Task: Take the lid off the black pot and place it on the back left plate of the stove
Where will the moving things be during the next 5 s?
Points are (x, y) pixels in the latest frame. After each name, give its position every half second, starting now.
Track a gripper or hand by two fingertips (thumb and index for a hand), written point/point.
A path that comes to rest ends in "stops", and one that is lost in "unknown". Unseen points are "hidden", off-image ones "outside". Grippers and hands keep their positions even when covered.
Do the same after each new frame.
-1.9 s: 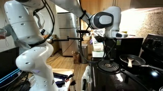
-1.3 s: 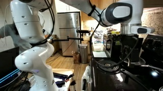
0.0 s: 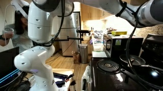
black pot with long handle: (140, 82) (140, 82) (140, 82) (140, 82) (140, 82) (142, 82) (144, 81) (143, 82) (140, 84) stops
human hand: (10, 32)/(13, 35) (6, 36)/(10, 38) (6, 37)/(10, 39) (7, 38)/(11, 41) (4, 39)/(7, 41) (2, 39)/(5, 42) (3, 37)/(6, 40) (3, 33)/(7, 36) (2, 30)/(5, 33) (2, 26)/(5, 29) (4, 21)/(7, 24)

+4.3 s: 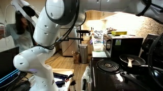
glass lid with metal rim: hidden hidden hidden (145, 63) (138, 60) (124, 55) (113, 51) (110, 53) (108, 57) (106, 60) (104, 61)
human hand: (1, 30)/(4, 33) (4, 22)/(7, 24) outside outside outside outside (6, 28)/(9, 31) outside outside (2, 35)/(5, 37) (2, 37)/(5, 39)
gripper: outside outside outside (152, 51)/(144, 47) (148, 53)/(141, 50) (127, 46)/(123, 44) (114, 46)/(111, 44) (113, 47)/(110, 46) (111, 52)/(107, 50) (108, 55)/(105, 53) (106, 58)/(103, 55)

